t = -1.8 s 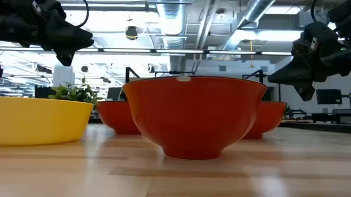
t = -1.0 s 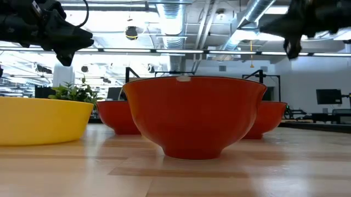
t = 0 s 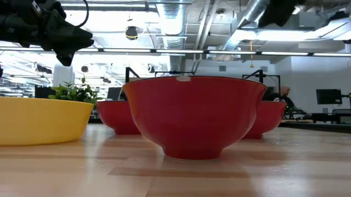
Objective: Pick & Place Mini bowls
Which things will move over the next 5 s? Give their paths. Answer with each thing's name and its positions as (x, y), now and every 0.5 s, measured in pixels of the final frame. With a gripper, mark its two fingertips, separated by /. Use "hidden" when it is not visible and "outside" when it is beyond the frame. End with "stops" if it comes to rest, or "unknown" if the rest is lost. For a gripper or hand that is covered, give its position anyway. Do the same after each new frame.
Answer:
red mini bowl with patterned interior: (251, 119) (251, 119) (251, 119) (251, 119) (251, 119) (251, 119) (251, 119) (253, 119) (258, 114) (247, 76) (220, 38)
robot's left gripper: (94, 42)/(92, 37) (94, 43)/(92, 37) (95, 46)/(92, 40) (95, 45)/(93, 40) (96, 44)/(93, 38) (96, 43)/(93, 37) (96, 42)/(93, 36) (96, 41)/(93, 35) (96, 40)/(94, 34) (98, 28)/(96, 21) (117, 13)/(114, 6)
robot's right gripper: (260, 30)/(260, 30) (270, 52)/(270, 52) (275, 68)/(275, 68) (283, 86)/(286, 91) (271, 98)/(279, 102) (270, 106)/(284, 109) (266, 122)/(280, 126) (267, 126)/(273, 128) (269, 122)/(270, 122) (264, 85)/(264, 85) (223, 46)/(223, 46)

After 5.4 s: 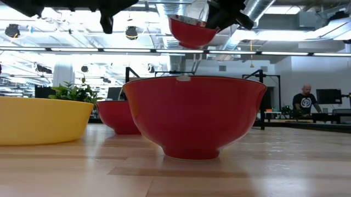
red mini bowl with patterned interior: (194, 31) (190, 24) (183, 9) (179, 10) (174, 12) (170, 13) (169, 13) (167, 14) (166, 14) stops
robot's left gripper: outside outside (156, 4)/outside (154, 9)/(157, 4) (154, 15)/(156, 11) (152, 18)/(154, 16) (152, 18)/(153, 17) (152, 20)/(153, 19) (152, 21)/(152, 21) (151, 21)/(151, 21) (150, 19)/(150, 19)
robot's right gripper: (205, 38)/(205, 38) (201, 30)/(201, 30) (197, 16)/(197, 16) (189, 14)/(189, 14) (186, 10)/(186, 10) (181, 10)/(181, 10) (180, 8)/(180, 8) (178, 7)/(179, 7) (176, 5)/(179, 6) (172, 0)/(179, 4) outside/(180, 4)

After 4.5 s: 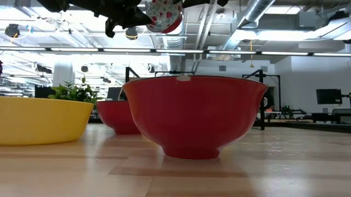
red mini bowl with patterned interior: (164, 15) (163, 14) (162, 13) (163, 14) (164, 14) (175, 22) (175, 33) (166, 43) (163, 57) (162, 64) (162, 64)
robot's left gripper: (151, 21)/(151, 21) (150, 19)/(150, 19) (146, 21)/(146, 21) (145, 24)/(145, 24) (150, 19)/(150, 19) (163, 25)/(163, 25) (159, 35)/(159, 35) (150, 45)/(150, 45) (148, 57)/(148, 57) (149, 62)/(149, 62) (147, 63)/(147, 63)
robot's right gripper: (172, 0)/(179, 4) outside/(180, 4) outside/(179, 1) outside (208, 6)/(209, 6) (235, 7)/(235, 7) outside outside outside outside outside

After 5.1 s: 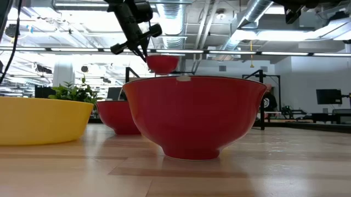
red mini bowl with patterned interior: (162, 64) (165, 71) (165, 71) (164, 71) (164, 72) (164, 72) stops
robot's left gripper: (147, 63)/(147, 63) (149, 69)/(149, 69) (149, 69)/(149, 69) (149, 69)/(149, 69) (147, 72)/(148, 72) (148, 72)/(150, 71) (148, 72)/(149, 72) (148, 70)/(149, 70) (147, 70)/(148, 69) (147, 70)/(149, 69) (144, 71)/(151, 68)

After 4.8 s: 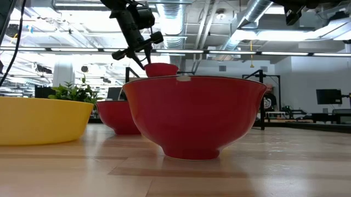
robot's left gripper: (145, 71)/(150, 68) (143, 70)/(152, 67) (144, 70)/(152, 66) (144, 70)/(153, 66) (147, 73)/(155, 69) (144, 63)/(153, 58) (153, 27)/(160, 18) (133, 38)/(142, 27) (105, 69)/(115, 61) (85, 74)/(93, 67) (73, 73)/(81, 66)

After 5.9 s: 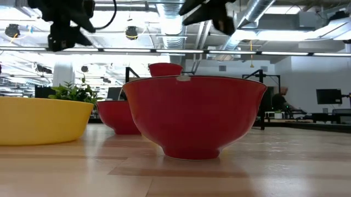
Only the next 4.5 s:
red mini bowl with chipped rim: (194, 115) (194, 115) (194, 115) (194, 115) (193, 115) (190, 115) (192, 114) (195, 109) (192, 106) (190, 103)
robot's left gripper: (91, 46)/(93, 33) (88, 35)/(88, 21) (86, 34)/(84, 20) (86, 34)/(84, 20) (86, 33)/(84, 19) (87, 33)/(84, 19) (87, 32)/(85, 18) (88, 31)/(86, 17) (88, 31)/(86, 17) (88, 30)/(88, 15)
robot's right gripper: (180, 17)/(183, 25) (168, 37)/(174, 46) (170, 36)/(176, 46) (242, 41)/(242, 52) (229, 76)/(230, 86) (228, 96)/(229, 104) (225, 99)/(227, 107) (222, 110)/(223, 114) (222, 110)/(222, 111) (209, 94)/(209, 94)

